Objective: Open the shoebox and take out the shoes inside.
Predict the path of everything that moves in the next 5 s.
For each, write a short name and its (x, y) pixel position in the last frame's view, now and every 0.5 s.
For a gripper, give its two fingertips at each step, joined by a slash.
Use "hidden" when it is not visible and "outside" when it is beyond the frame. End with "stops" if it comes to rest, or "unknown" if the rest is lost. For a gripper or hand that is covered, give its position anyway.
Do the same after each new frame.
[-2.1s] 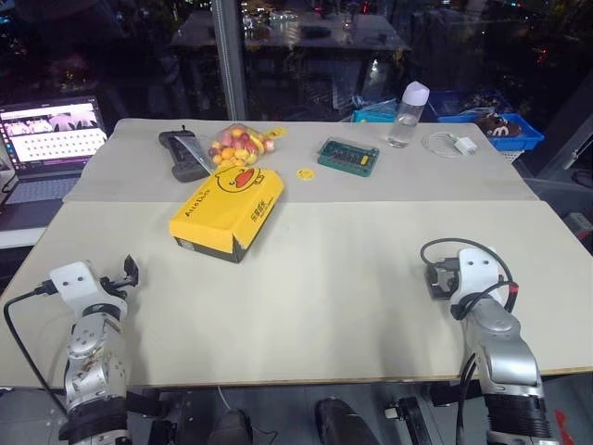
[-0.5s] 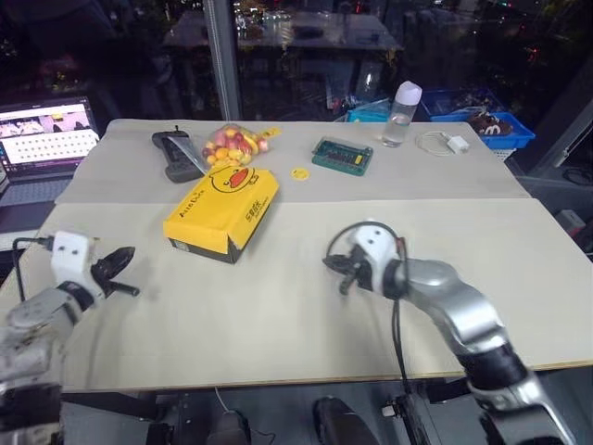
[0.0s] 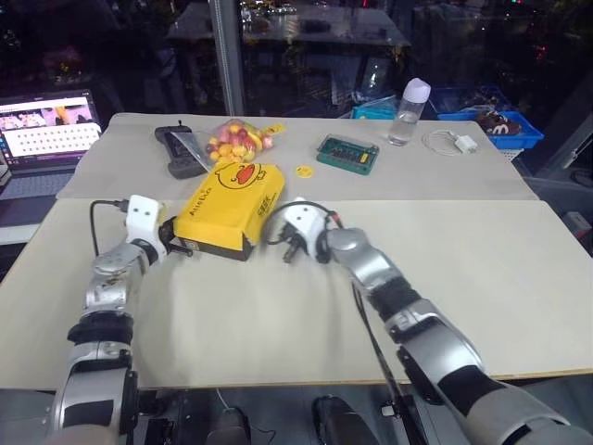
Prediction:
yellow-lidded shoebox: (230, 210) (258, 204) (298, 252) (305, 253) (309, 251) (299, 247) (275, 252) stops
left gripper: (184, 219)/(181, 217) (222, 218)/(219, 216) (255, 256)/(251, 254) (256, 265)/(253, 263) (227, 295)/(224, 293) (236, 323)/(233, 321) (234, 327)/(231, 325) (211, 318)/(208, 316) (215, 289)/(212, 286) (222, 268)/(219, 265) (227, 269)/(224, 266)
right gripper: (270, 234)/(273, 229) (283, 227)/(286, 222) (331, 284)/(335, 278) (343, 275)/(347, 270) (352, 274)/(355, 269) (320, 223)/(323, 218) (227, 119)/(230, 114) (288, 205)/(292, 200) (289, 227)/(296, 220) (290, 248)/(303, 241) (304, 261)/(309, 252)

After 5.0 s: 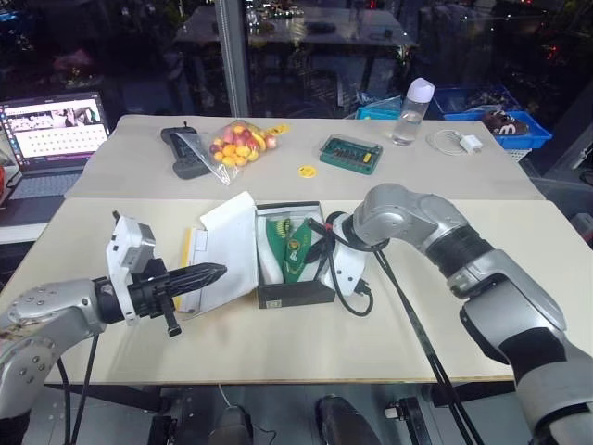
green shoe with white sole: (302, 248) (307, 241) (345, 235) (390, 229) (435, 222) (429, 228) (424, 235) stops
green shoe with white sole: (273, 249) (277, 245) (278, 243) (279, 241) (279, 238) (277, 239) (274, 239) (278, 239) (272, 240) stops
left gripper: (227, 269)/(224, 266) (233, 268)/(230, 265) (232, 269)/(230, 266) (232, 270)/(229, 268) (232, 272)/(229, 269) (235, 272)/(233, 269) stops
right gripper: (304, 261)/(309, 252) (309, 248)/(313, 243) (345, 243)/(350, 237) (386, 235)/(392, 230) (428, 228)/(434, 222) (391, 219)/(404, 196) (350, 207)/(369, 165) (278, 227)/(292, 207) (267, 234)/(283, 216) (273, 241)/(284, 229) (273, 240)/(280, 233)

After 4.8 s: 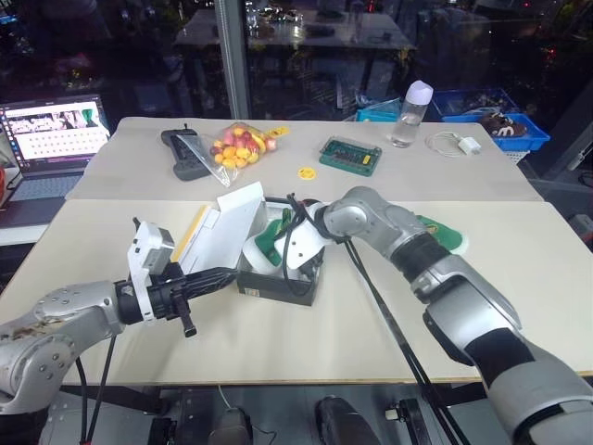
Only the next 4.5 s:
green shoe with white sole: (271, 242) (269, 245) (269, 221) (281, 172) (424, 159) (449, 228) (426, 253) (418, 264) (414, 264) (412, 264)
left gripper: (238, 272)/(235, 269) (238, 272)/(235, 269) (240, 272)/(237, 269) (244, 273)/(241, 270) (249, 275)/(246, 273) (253, 274)/(250, 272) (252, 276)/(250, 273) (248, 273)/(245, 270) (214, 259)/(211, 257) (157, 263)/(153, 262)
right gripper: (273, 240)/(281, 232) (272, 241)/(279, 235) (273, 215)/(278, 209) (286, 172)/(290, 166) (427, 164)/(431, 159) (453, 225)/(457, 220) (423, 246)/(428, 241) (410, 250)/(417, 233) (411, 240)/(418, 220) (429, 263)/(450, 253)

